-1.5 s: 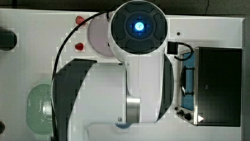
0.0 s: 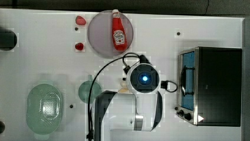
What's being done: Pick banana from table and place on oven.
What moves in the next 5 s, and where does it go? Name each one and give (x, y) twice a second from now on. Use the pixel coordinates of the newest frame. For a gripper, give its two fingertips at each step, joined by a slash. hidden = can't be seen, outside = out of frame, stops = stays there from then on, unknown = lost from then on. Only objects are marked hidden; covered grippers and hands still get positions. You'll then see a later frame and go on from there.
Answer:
gripper: (142, 92)/(131, 76) (137, 92)/(127, 79) (131, 91)/(120, 79) (127, 92)/(122, 87) (126, 87)/(122, 83) (131, 88)/(125, 82) (155, 73)/(148, 64) (215, 80)/(209, 72) (234, 99)/(227, 92) (242, 98)/(226, 85) (239, 94)/(218, 80)

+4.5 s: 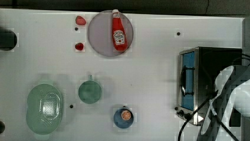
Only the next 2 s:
gripper: (242, 98)/(226, 86) (240, 94)/(219, 79) (195, 94)/(173, 74) (126, 78)/(106, 57) (137, 81)/(120, 57)

